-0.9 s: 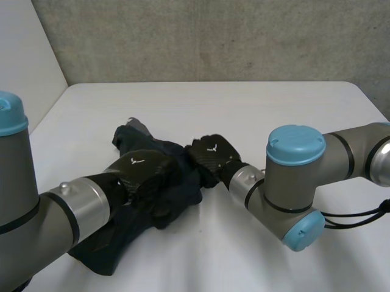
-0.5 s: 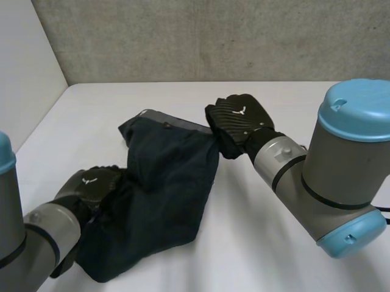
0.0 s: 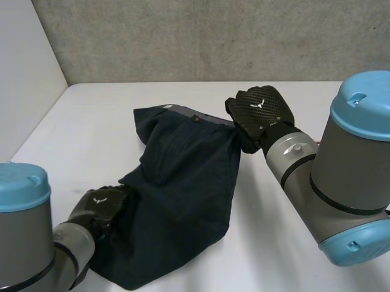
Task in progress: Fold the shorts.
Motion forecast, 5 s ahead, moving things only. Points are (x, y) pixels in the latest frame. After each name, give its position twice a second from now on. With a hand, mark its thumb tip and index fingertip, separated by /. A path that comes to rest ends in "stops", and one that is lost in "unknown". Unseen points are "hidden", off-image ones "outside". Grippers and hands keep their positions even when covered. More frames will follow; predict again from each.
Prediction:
dark navy shorts: (172, 197) (172, 200) (177, 210) (216, 210) (213, 212) (212, 211) (203, 198) (193, 197) (197, 196) (201, 195) (203, 190)
left gloved robot hand: (125, 245)/(136, 201) (133, 214)/(141, 179) (134, 172)/(144, 145) (133, 259)/(154, 214) (146, 242)/(161, 209) (154, 222)/(163, 194) (160, 175)/(169, 147) (163, 139)/(172, 113) (179, 214)/(189, 170) (205, 260)/(212, 214) (211, 244)/(214, 213)
right gloved robot hand: (239, 133)/(230, 116) (239, 150)/(231, 131) (256, 181)/(244, 162) (303, 154)/(295, 134) (299, 171)/(290, 150) (295, 176)/(287, 155) (283, 177)/(275, 158) (254, 184)/(249, 163) (253, 171)/(249, 150) (256, 163)/(253, 144) (258, 164)/(255, 146)

